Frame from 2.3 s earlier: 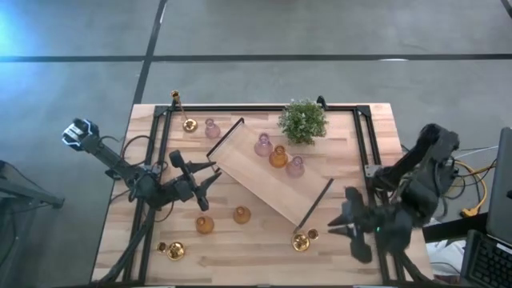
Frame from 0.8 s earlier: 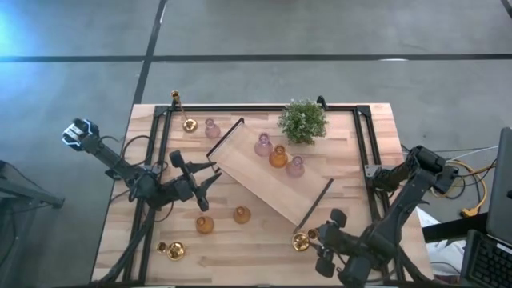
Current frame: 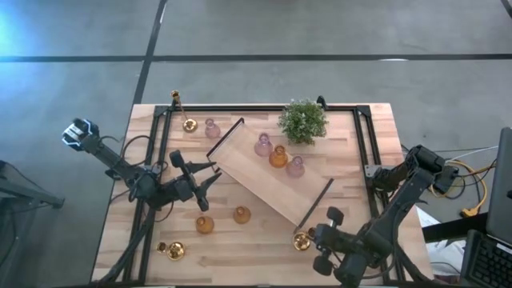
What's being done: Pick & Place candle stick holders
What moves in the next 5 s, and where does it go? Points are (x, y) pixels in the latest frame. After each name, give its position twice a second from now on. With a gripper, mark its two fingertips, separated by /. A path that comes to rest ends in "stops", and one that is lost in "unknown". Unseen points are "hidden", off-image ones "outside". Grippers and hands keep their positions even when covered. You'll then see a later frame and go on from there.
short gold candlestick holder: (305, 238) (309, 246) (309, 198) (310, 193) (311, 188) stops
robot's right gripper: (305, 236)/(305, 235) (310, 250)/(310, 249) (314, 199)/(314, 199) (310, 184)/(310, 184) (313, 177)/(313, 177) (315, 177)/(315, 177) (315, 178)/(315, 178) (313, 176)/(313, 176) (314, 178)/(314, 177) (313, 180)/(314, 171) (333, 183)/(335, 172)

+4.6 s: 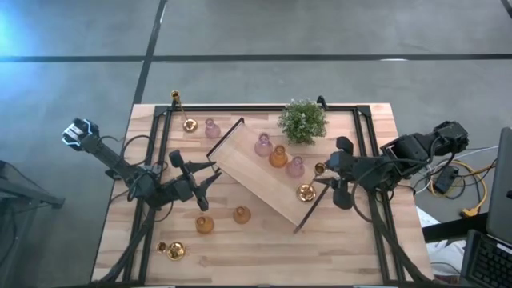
robot's left gripper: (216, 162)/(221, 171) (213, 158)/(219, 168) (209, 154)/(215, 164) (200, 147)/(206, 157) (195, 144)/(201, 154) (196, 146)/(201, 156) (196, 146)/(201, 156) (191, 139)/(197, 148) (174, 113)/(183, 119) (173, 105)/(182, 109) (175, 112)/(184, 117)
robot's right gripper: (314, 180)/(315, 170) (338, 184)/(340, 174) (355, 155)/(355, 151) (358, 143)/(358, 143) (357, 141)/(357, 141) (348, 147)/(348, 147) (340, 151)/(340, 151) (335, 157)/(335, 157) stops

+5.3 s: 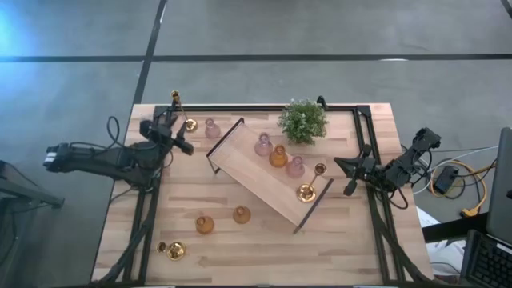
tall gold candlestick holder: (185, 114) (185, 114) (185, 114) (185, 114) (184, 114) (182, 112) (186, 90) (206, 105) (217, 117) (224, 126) (231, 135)
robot's left gripper: (176, 116)/(185, 121) (178, 123)/(186, 126) (174, 116)/(183, 119) (175, 105)/(183, 108) (179, 101)/(187, 104) (183, 98)/(183, 98) (184, 74)/(184, 74) (207, 91)/(207, 91) (226, 117)/(226, 118) (234, 125)/(234, 126) (237, 126)/(237, 127)

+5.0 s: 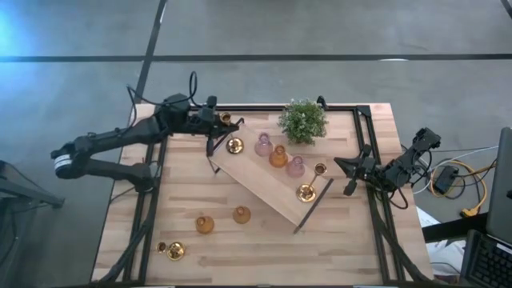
robot's left gripper: (237, 126)/(237, 127) (238, 124)/(238, 126) (238, 123)/(238, 125) (236, 115)/(237, 124) (230, 114)/(232, 128) (206, 115)/(209, 129) (191, 131)/(195, 144) (186, 144)/(192, 157) (190, 170)/(194, 183) (192, 191)/(194, 205) (194, 207)/(193, 221)

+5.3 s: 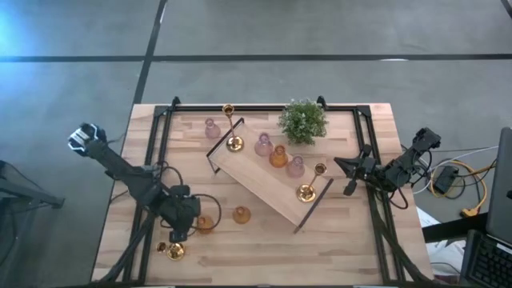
amber glass candle holder: (205, 225) (205, 225) (206, 225) (212, 227) (216, 228) (217, 227) (217, 227) (219, 228) (224, 226) (236, 217) (255, 204)
robot's left gripper: (192, 213)/(191, 227) (192, 216)/(192, 229) (203, 218)/(202, 231) (213, 222)/(212, 235) (218, 221)/(217, 233) (221, 221)/(219, 234) (219, 220)/(217, 233) (220, 222)/(219, 229) (224, 224)/(223, 231) (242, 204)/(241, 212) (265, 180)/(266, 188)

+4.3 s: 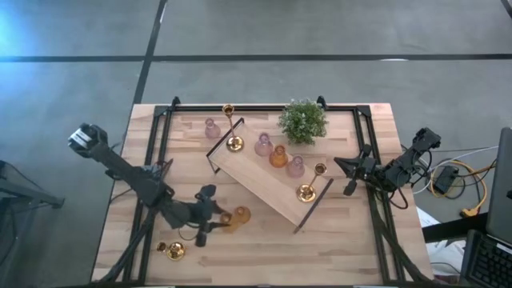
amber glass candle holder: (229, 222) (247, 209) (266, 197) (277, 186) (276, 186) (276, 188) (275, 189) (276, 185) (277, 183) stops
robot's left gripper: (231, 216)/(230, 224) (256, 181)/(257, 189) (277, 183)/(277, 191) (280, 178)/(281, 185) (280, 178)/(281, 186) (279, 181)/(280, 188) (278, 182)/(279, 189) (279, 179)/(280, 186) (281, 173)/(282, 181) stops

